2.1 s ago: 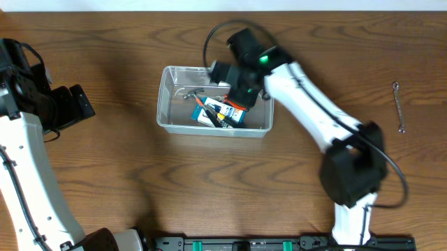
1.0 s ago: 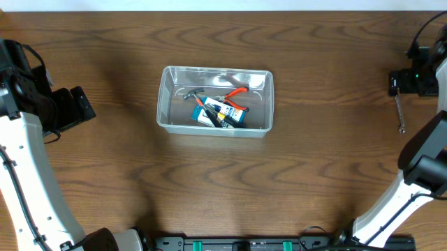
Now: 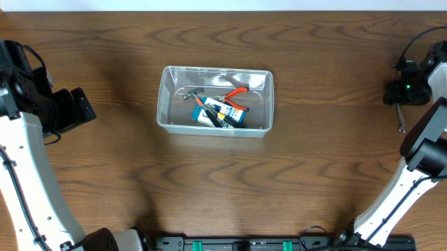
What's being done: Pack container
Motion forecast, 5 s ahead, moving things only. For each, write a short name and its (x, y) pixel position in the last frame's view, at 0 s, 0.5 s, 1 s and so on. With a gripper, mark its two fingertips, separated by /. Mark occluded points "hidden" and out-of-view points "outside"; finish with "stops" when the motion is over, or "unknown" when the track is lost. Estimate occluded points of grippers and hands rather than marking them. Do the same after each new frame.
small silver wrench: (399, 107) (398, 107) (394, 107) (355, 89) hidden hidden (232, 116) stops
robot's left gripper: (46, 134)/(88, 114) (46, 134)/(88, 114) (46, 134)/(88, 114) (45, 134)/(87, 114) (41, 138)/(83, 116) (41, 137)/(82, 116) (42, 135)/(84, 115) (119, 52)/(161, 63) (123, 33)/(164, 49) (102, 103)/(149, 110) (105, 154)/(148, 159)
robot's right gripper: (387, 101)/(402, 101) (390, 101)/(399, 102) (394, 102)/(394, 102) (359, 90)/(359, 90) (256, 54)/(256, 54) (220, 102)/(220, 102) (219, 105)/(222, 94) (294, 5)/outside (366, 30)/(404, 35) (362, 85)/(406, 91) (347, 154)/(392, 156)

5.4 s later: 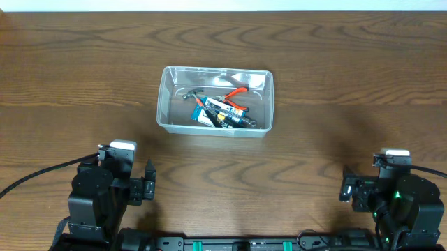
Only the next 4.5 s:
robot's left gripper: (105, 156)/(149, 161) (105, 156)/(149, 161) (105, 156)/(148, 161) (105, 156)/(148, 161) (105, 156)/(148, 161) (105, 156)/(148, 161) (109, 164)/(150, 167) (113, 141)/(153, 141) stops
robot's right gripper: (345, 167)/(389, 169) (347, 173)/(392, 175) (338, 137)/(381, 137) (326, 143)/(365, 141) stops

